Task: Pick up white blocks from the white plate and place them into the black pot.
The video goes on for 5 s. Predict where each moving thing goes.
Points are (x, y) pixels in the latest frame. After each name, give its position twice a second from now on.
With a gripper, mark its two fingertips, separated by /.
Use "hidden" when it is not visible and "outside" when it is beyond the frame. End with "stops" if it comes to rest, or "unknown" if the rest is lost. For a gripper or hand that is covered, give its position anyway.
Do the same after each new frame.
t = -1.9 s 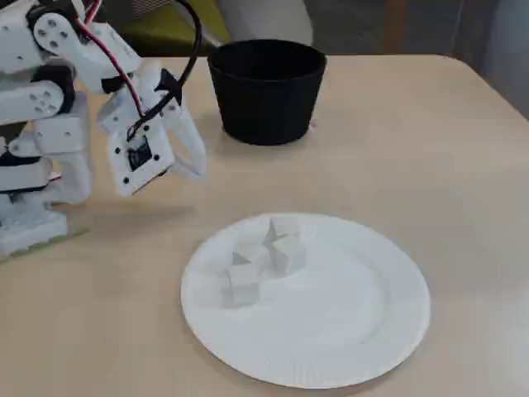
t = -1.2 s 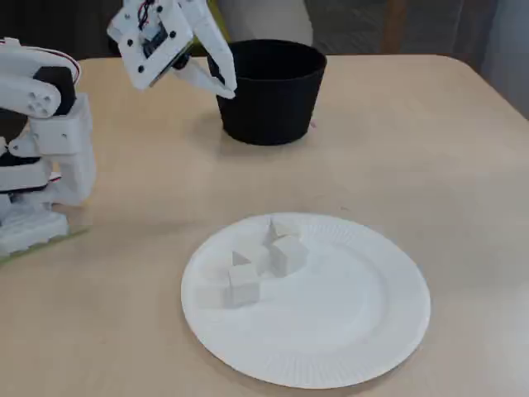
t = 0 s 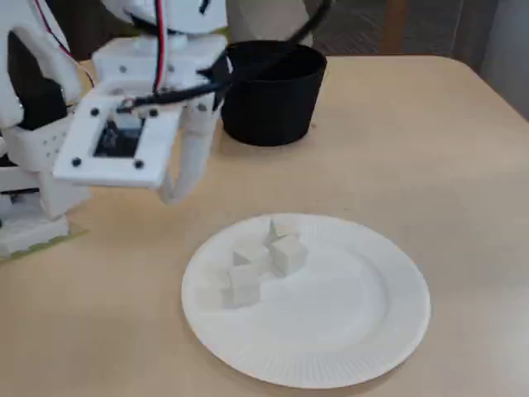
white block: (244, 285) (244, 285) (244, 285) hidden hidden hidden (383, 194) hidden hidden hidden hidden
gripper: (178, 202)/(178, 202) (173, 228)/(203, 232) (176, 245)/(259, 257) (185, 262)/(269, 273) (201, 274)/(277, 283) (247, 286)/(267, 287) (425, 96)/(443, 81) outside (278, 39)/(301, 10) (283, 76)/(283, 76) (289, 148)/(289, 148)

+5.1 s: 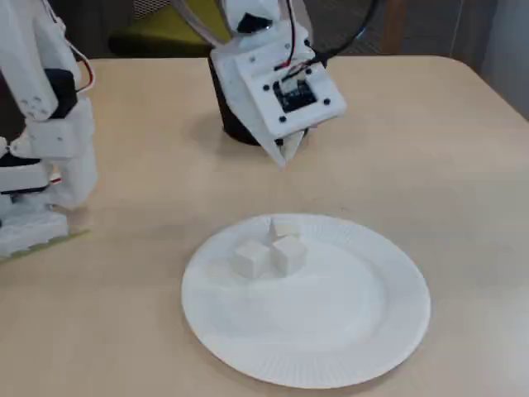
gripper: (287, 159)/(287, 159) (256, 193)/(302, 184) (246, 218)/(304, 213) (253, 236)/(303, 232) (275, 241)/(293, 238) (401, 61)/(413, 44) (280, 20)/(287, 6) (264, 55)/(277, 35) (317, 74)/(317, 73) (296, 199)/(296, 199) (281, 223)/(322, 217)

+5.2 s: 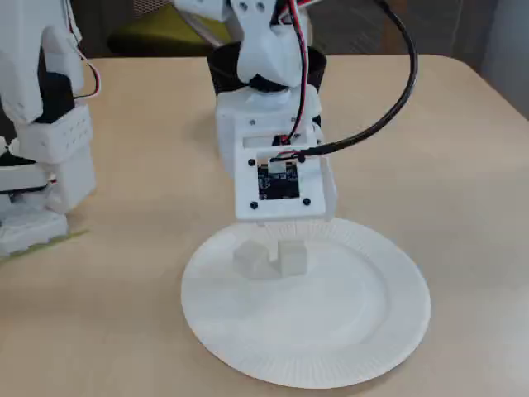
white block: (293, 256) (293, 256) (293, 256) hidden hidden (412, 151) hidden hidden hidden hidden hidden
gripper: (269, 226)/(324, 222) (268, 217)/(330, 220) (260, 231)/(324, 238) (262, 251)/(321, 261) (284, 267)/(305, 269) (362, 233)/(383, 227) outside (252, 48)/(259, 35) (262, 36)/outside (306, 67)/(306, 67) (228, 159)/(228, 159)

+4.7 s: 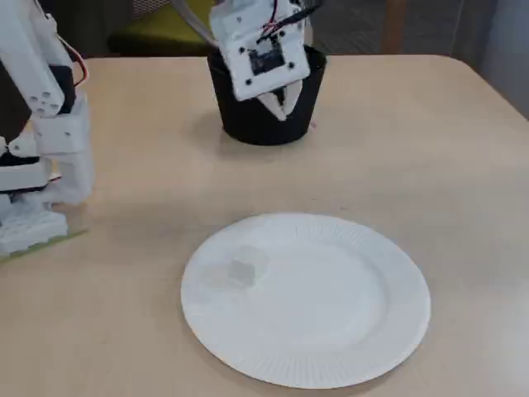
white block: (249, 266) (249, 266) (249, 266) (249, 266) (260, 265) (354, 173) (479, 38) hidden hidden hidden hidden
gripper: (294, 110)/(294, 110) (195, 185)/(198, 186) (180, 215)/(254, 243) (189, 237)/(255, 264) (216, 260)/(242, 271) (331, 259)/(350, 260) outside (269, 7)/outside (253, 25)/(261, 10) (301, 1)/outside outside

